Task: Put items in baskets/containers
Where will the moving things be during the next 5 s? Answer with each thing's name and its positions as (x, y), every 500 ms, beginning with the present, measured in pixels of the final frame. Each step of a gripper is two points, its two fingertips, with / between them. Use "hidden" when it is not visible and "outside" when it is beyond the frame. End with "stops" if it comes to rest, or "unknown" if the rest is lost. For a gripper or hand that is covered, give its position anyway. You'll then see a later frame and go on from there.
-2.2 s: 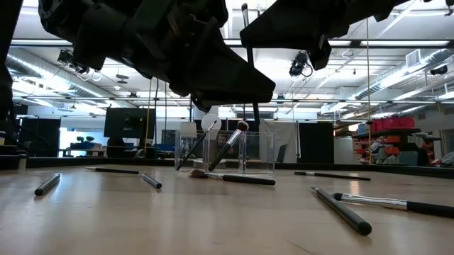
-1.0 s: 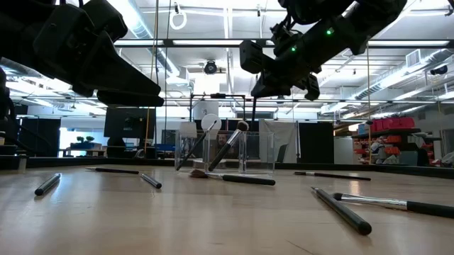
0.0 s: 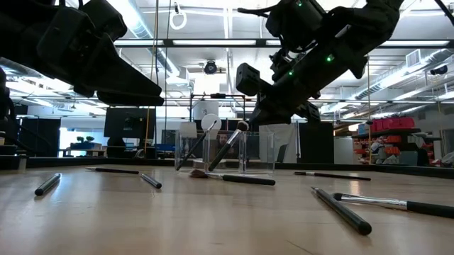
slim black eyeshadow brush: (253, 132) (253, 143) stops
large fluffy powder brush: (232, 178) (232, 178) (232, 178) (232, 178) (234, 177) (238, 163) (243, 142) hidden hidden hidden hidden
robot's left gripper: (164, 102)/(161, 93) (164, 102)/(161, 93) (166, 104)/(166, 93) (169, 105)/(170, 93) (170, 105)/(171, 94) (166, 99)/(163, 90) (141, 50)/(120, 34) outside outside outside outside
robot's right gripper: (249, 120)/(252, 122) (247, 116)/(261, 122) (249, 46)/(257, 56) (237, 143)/(248, 147) (236, 187)/(248, 185) (256, 195)/(257, 194) (215, 49)/(216, 50) outside outside outside outside

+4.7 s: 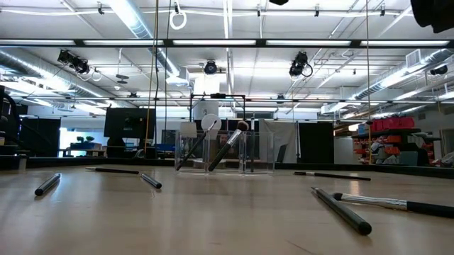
large fluffy powder brush: hidden hidden hidden (183, 56) (190, 98) (195, 121) (194, 138) stops
robot's left gripper: outside outside outside (197, 62)/(198, 61) (196, 103)/(196, 103) (195, 129)/(196, 129) (198, 121)/(200, 121) (200, 67)/(200, 60) (186, 74)/(184, 67) (186, 75)/(183, 68) (180, 69)/(175, 62)
robot's right gripper: outside outside outside (220, 24)/(232, 43) (230, 6)/(239, 26) outside/(242, 20) (264, 2)/(271, 33) outside outside outside outside

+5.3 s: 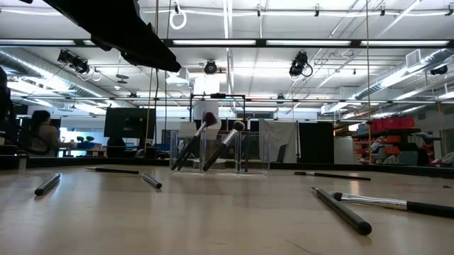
slim black and silver brush: (453, 187) (441, 118) hidden hidden hidden (220, 68) (224, 90) (227, 118) (227, 141) stops
robot's left gripper: (179, 67)/(174, 60) (221, 20)/(211, 2) outside outside outside (218, 38)/(218, 37) (232, 79)/(232, 79) (230, 109)/(231, 108) (227, 112)/(233, 108) (222, 83)/(225, 77) (193, 81)/(194, 76)
robot's right gripper: outside (350, 31)/(350, 31) outside outside outside outside/(292, 15) outside/(294, 14) (294, 2)/(294, 17) (293, 30)/(295, 43) (324, 68)/(319, 85) outside/(424, 112)

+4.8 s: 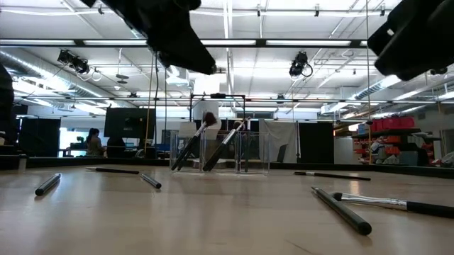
brush with long silver ferrule: (404, 205) (404, 205) (404, 206) (402, 206) hidden hidden hidden hidden (255, 87) (250, 121) (253, 135)
long black liner brush: (341, 210) (341, 210) (343, 210) (253, 209) (161, 205) (109, 203) stops
robot's left gripper: (211, 72)/(213, 65) (186, 93)/(187, 89) (187, 94)/(188, 90) (188, 93)/(188, 89) (222, 46)/(215, 34) outside outside outside (263, 57)/(264, 57) (255, 111)/(256, 111) (252, 118)/(256, 117)
robot's right gripper: (422, 42)/(376, 75) outside/(442, 195) outside/(442, 252) outside/(453, 252) (361, 28)/(361, 29) outside outside outside outside outside outside

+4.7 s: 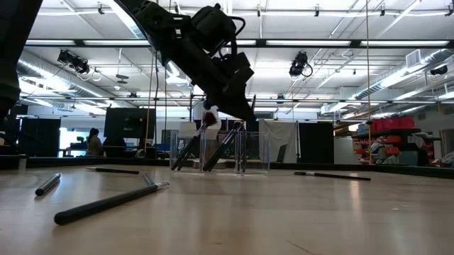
brush with long silver ferrule: (248, 132) (256, 137) stops
black detail brush: (48, 184) (48, 184) (48, 184) (48, 184) (48, 184) (48, 184) (54, 184) (80, 185) (111, 186) (130, 186) (138, 186)
black detail brush: (150, 181) (150, 181) (150, 181) (150, 181) (150, 181) (150, 181) (150, 181) (158, 181) (162, 181) stops
dark-bristled blending brush: hidden hidden hidden hidden hidden hidden hidden (33, 180) (32, 180) (32, 181) (48, 157)
robot's left gripper: (254, 118)/(255, 118) (249, 112)/(256, 109) (199, 14)/(196, 6) outside outside outside outside (35, 183)/(35, 182) (22, 186)/(6, 193) (19, 197)/(17, 198) (32, 171)/(31, 171)
robot's right gripper: outside outside outside/(330, 4) (303, 31)/(306, 42) (293, 39)/(297, 50) (293, 39)/(297, 50) (294, 41)/(297, 51) (294, 41)/(297, 51) (293, 40)/(297, 51) (293, 40)/(297, 52) (274, 30)/(277, 46)

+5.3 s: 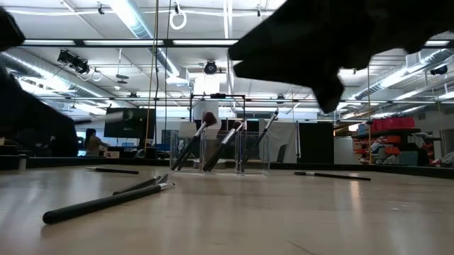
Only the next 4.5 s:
dark-bristled blending brush: (70, 123) (85, 39) (112, 17) (191, 35) (259, 77) (260, 105) (261, 134) (260, 140) stops
robot's left gripper: (71, 125)/(71, 124) (121, 11)/(119, 9) (127, 4)/(126, 1) (150, 90)/(143, 76) (157, 102)/(153, 89) (156, 104)/(152, 91) (156, 104)/(153, 90) (156, 104)/(153, 91) (162, 105)/(161, 92) (170, 110)/(171, 97)
robot's right gripper: (230, 58)/(235, 72) (121, 4)/(144, 41) outside (223, 19)/(223, 20) (260, 95)/(261, 95) (254, 107)/(257, 109) (254, 97)/(262, 100) (304, 76)/(307, 77) (320, 158)/(330, 159) (319, 186)/(327, 184)

